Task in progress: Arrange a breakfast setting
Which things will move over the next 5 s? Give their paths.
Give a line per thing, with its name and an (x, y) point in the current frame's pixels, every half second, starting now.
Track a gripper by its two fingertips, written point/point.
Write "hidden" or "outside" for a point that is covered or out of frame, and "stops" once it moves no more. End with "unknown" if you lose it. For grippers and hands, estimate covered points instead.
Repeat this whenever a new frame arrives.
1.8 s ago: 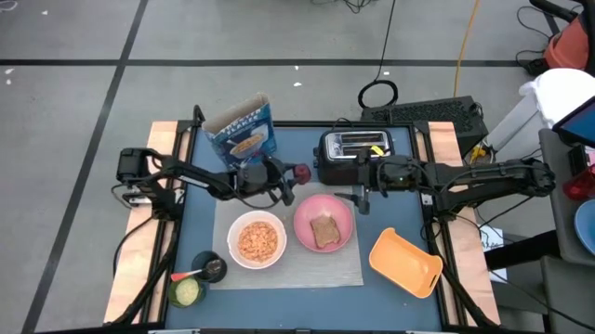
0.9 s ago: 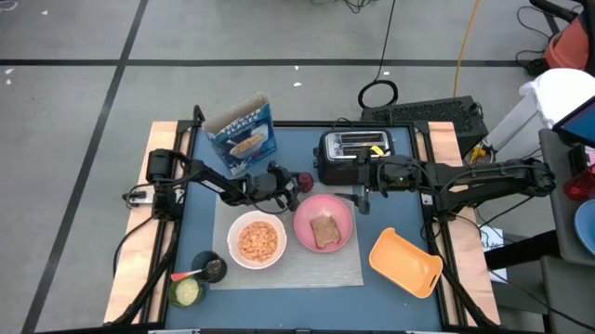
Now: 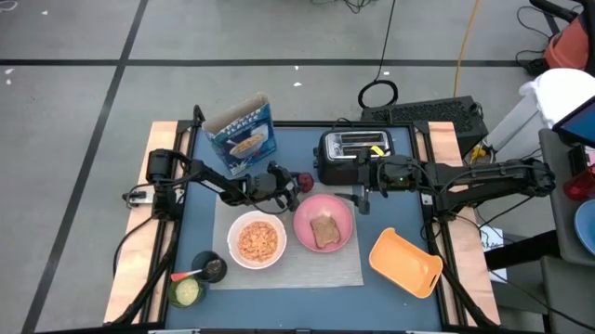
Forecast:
robot's left gripper: (299, 175)/(305, 185) (298, 174)/(306, 188) (297, 173)/(307, 189) (297, 172)/(307, 190) (293, 173)/(303, 191) (279, 171)/(290, 189) (268, 210)/(268, 224) (218, 260)/(233, 260) (186, 265)/(210, 267) (167, 270)/(190, 278) (166, 271)/(190, 279)

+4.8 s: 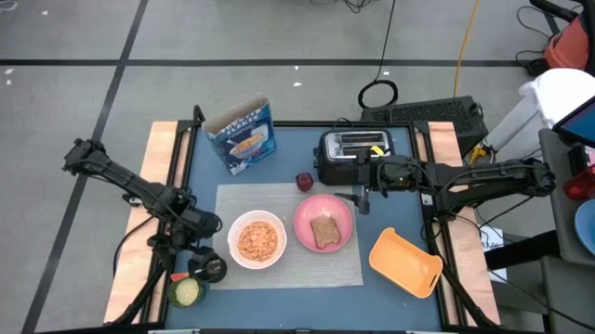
robot's left gripper: (167, 270)/(191, 278) (168, 277)/(193, 284) (171, 280)/(190, 287) (175, 282)/(186, 286) (177, 283)/(183, 285) (179, 284)/(184, 286) (181, 286)/(186, 288) (181, 286)/(186, 288) (188, 284)/(194, 285) (184, 285)/(190, 286) (181, 287)/(186, 289)

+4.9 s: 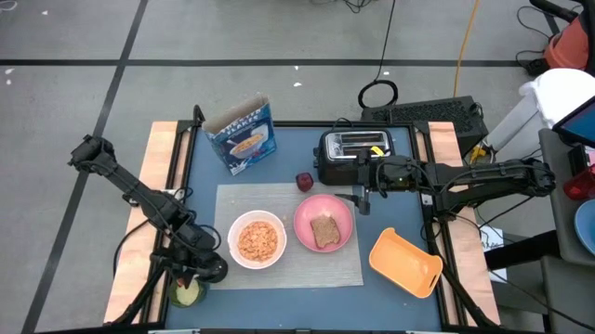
red-handled spoon: (200, 275) (200, 274) (198, 273) (191, 267) (192, 253) (198, 231) (205, 215) (216, 215) (223, 217) stops
robot's left gripper: (180, 287)/(186, 289) (184, 289)/(185, 289) (183, 289)/(184, 289) (167, 283)/(167, 283) (180, 264)/(180, 264) (193, 235)/(193, 235) (206, 230)/(207, 229) (217, 230)/(218, 230) (226, 234)/(227, 234) (225, 239)/(226, 239) (222, 237)/(223, 237)

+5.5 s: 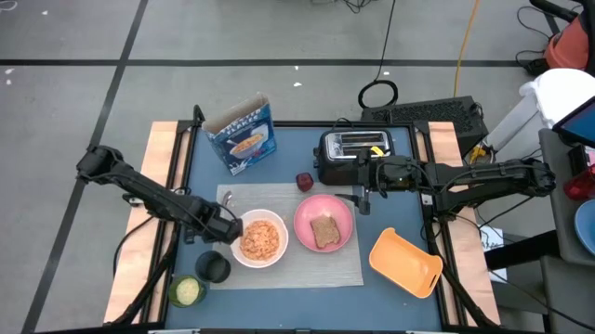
robot's left gripper: (221, 239)/(222, 239) (221, 240)/(222, 240) (219, 240)/(224, 240) (217, 241)/(223, 241) (213, 241)/(217, 242) (231, 201)/(232, 207) (219, 166)/(220, 172) (204, 152)/(207, 158) (203, 157)/(205, 163) (224, 173)/(226, 179) (229, 179)/(231, 185)

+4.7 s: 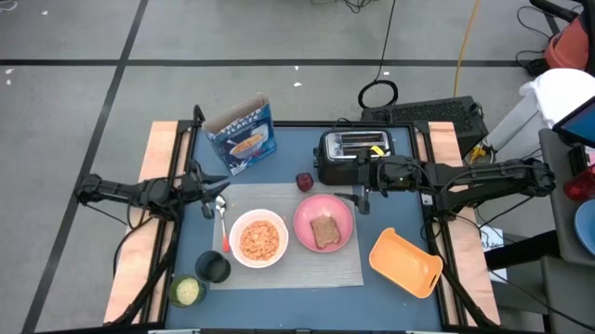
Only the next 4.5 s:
robot's right gripper: (334, 192)/(336, 169) (337, 188)/(338, 169) (367, 175)/(368, 170) (382, 179)/(382, 177) (371, 189)/(372, 187) stops

